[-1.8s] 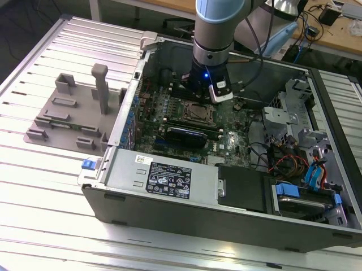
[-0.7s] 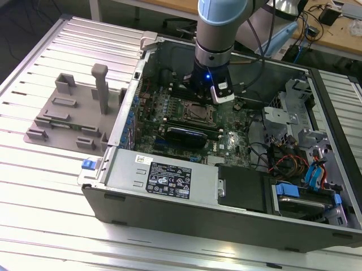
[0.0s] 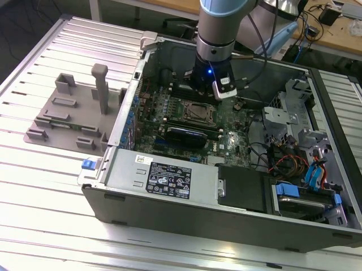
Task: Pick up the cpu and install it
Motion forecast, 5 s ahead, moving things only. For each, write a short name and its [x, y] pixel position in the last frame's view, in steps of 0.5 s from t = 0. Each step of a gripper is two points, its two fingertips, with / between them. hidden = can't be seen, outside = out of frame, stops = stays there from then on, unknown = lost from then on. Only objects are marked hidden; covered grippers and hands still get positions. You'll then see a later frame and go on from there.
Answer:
black robot gripper: [203, 102]/[205, 102] [203, 101]/[205, 102] [201, 102]/[204, 103] [197, 105]/[200, 106] [197, 108]/[199, 109] [197, 110]/[200, 111] [199, 112]/[202, 112] [200, 110]/[203, 111] stops

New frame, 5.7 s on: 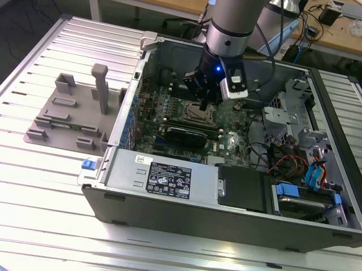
black robot gripper: [201, 110]/[204, 111] [201, 113]/[203, 114] [200, 116]/[202, 116] [196, 117]/[199, 118] [192, 119]/[195, 120] [188, 122]/[191, 123] [188, 122]/[191, 123] [188, 122]/[191, 123] [188, 122]/[191, 122] stops

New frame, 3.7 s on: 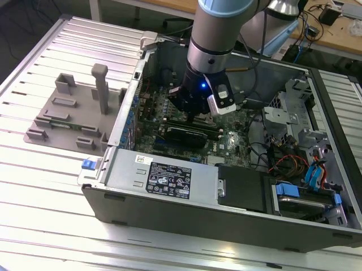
black robot gripper: [188, 122]/[191, 123] [187, 121]/[190, 122] [186, 121]/[189, 121] [185, 120]/[188, 120] [184, 119]/[187, 120] [184, 120]/[187, 121] [184, 121]/[187, 122] [183, 121]/[185, 122] [182, 120]/[185, 121] stops

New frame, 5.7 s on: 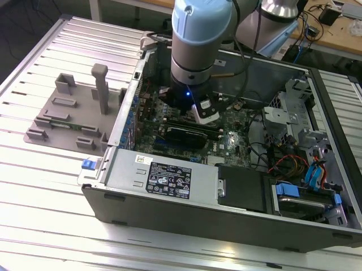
black robot gripper: [182, 115]/[184, 116] [183, 112]/[186, 112] [184, 108]/[187, 109] [189, 110]/[192, 111] [191, 112]/[193, 113] [188, 115]/[191, 116] [185, 118]/[188, 119] [182, 121]/[185, 122] stops

